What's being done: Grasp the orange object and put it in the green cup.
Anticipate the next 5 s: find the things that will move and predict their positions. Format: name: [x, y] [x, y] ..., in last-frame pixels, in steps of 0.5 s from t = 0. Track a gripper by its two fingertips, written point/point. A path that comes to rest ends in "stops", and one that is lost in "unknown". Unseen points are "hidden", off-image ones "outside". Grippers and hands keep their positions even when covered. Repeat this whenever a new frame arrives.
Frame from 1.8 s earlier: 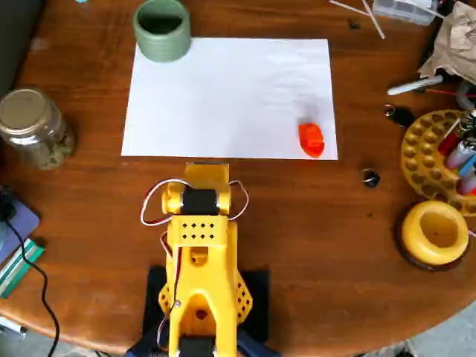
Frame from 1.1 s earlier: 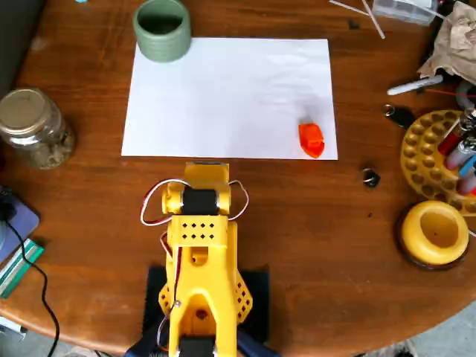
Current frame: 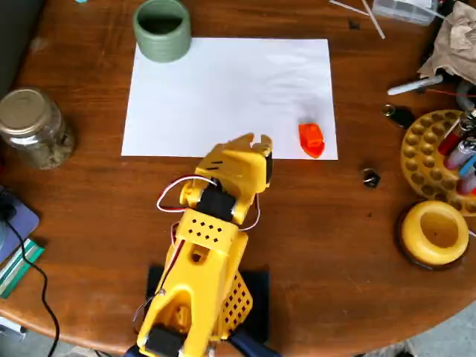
orange toy boat: [312, 140] [312, 140] [312, 140] [312, 140] [312, 140] [312, 140] [312, 140] [309, 138] [299, 119] [260, 73] [219, 41]
gripper: [255, 134]/[258, 135] [270, 119]/[274, 120] [277, 116]/[281, 117] [287, 120]/[290, 121] [304, 132]/[307, 134] [309, 142]/[321, 147] [299, 128]/[317, 135] [302, 124]/[322, 132] [305, 130]/[310, 132] [257, 76]/[262, 77] [192, 19]/[197, 19]

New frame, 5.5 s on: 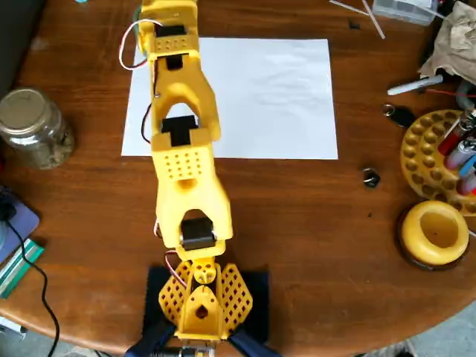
gripper: outside [161, 1]/[166, 1] [159, 4]/[171, 5] [160, 8]/[173, 8] [197, 15]/[197, 15] [242, 59]/[242, 59] [237, 92]/[237, 92] [218, 113]/[218, 113] [212, 172]/[212, 172] [212, 186]/[212, 186] [212, 186]/[212, 186]

